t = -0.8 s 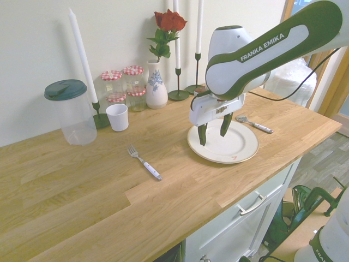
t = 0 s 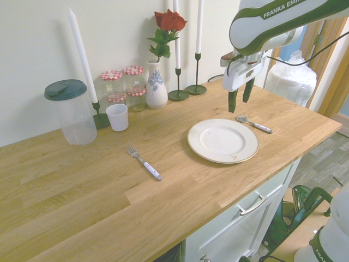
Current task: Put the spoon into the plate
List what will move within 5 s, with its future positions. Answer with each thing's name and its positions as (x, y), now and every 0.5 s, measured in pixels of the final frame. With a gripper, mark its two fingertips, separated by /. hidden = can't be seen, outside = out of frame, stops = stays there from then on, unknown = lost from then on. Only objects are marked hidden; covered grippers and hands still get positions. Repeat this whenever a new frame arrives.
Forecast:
spoon with white handle: (255, 124) (255, 124) (255, 124) (255, 124) (254, 125) (253, 125) (252, 126) (244, 115) (237, 113) (231, 131) (229, 136)
robot gripper: (232, 112)/(245, 102) (252, 118)/(264, 109) (259, 125)/(271, 117) (259, 130)/(269, 122) (258, 133)/(266, 126) (259, 133)/(265, 127) (259, 132)/(263, 129) (251, 122)/(255, 119) (244, 120)/(248, 117) (239, 138)/(243, 134) (237, 141)/(242, 138)

